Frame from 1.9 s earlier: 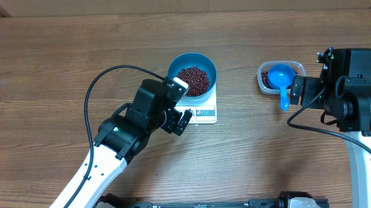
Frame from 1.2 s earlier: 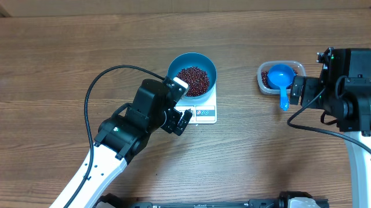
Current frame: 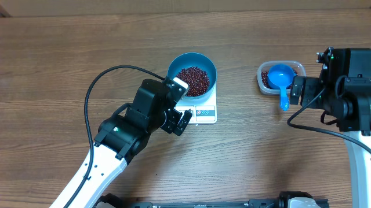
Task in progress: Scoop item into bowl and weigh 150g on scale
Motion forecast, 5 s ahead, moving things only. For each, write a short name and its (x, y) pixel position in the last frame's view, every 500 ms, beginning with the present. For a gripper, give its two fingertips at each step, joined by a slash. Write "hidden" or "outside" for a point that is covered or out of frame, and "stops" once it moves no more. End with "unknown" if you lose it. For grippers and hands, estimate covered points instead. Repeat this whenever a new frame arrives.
robot's left gripper: (162, 95)/(189, 112) (165, 103)/(190, 119) (168, 109)/(191, 124) (170, 104)/(194, 116) (161, 104)/(189, 108) (164, 100)/(192, 103) (166, 102)/(193, 107) (172, 116)/(198, 120) (172, 117)/(198, 122) (169, 119)/(196, 122) (162, 108)/(190, 112)

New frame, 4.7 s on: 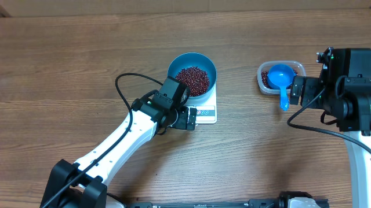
robot's left gripper: (166, 117)/(193, 120) (154, 99)/(183, 106) (116, 113)/(146, 114) (112, 122)/(142, 125) (104, 126)/(134, 127) (95, 122)/(126, 119) (92, 123)/(124, 121) (89, 124)/(121, 121) stops

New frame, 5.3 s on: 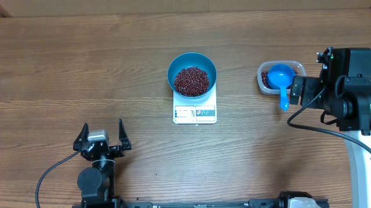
robot's right gripper: (295, 89)/(333, 92) (295, 89)/(333, 92) (295, 89)/(333, 92) (295, 73)/(334, 77) (282, 63)/(317, 64) (272, 91)/(305, 88) (268, 108)/(299, 105) (265, 118)/(294, 116) (269, 116)/(300, 114) stops

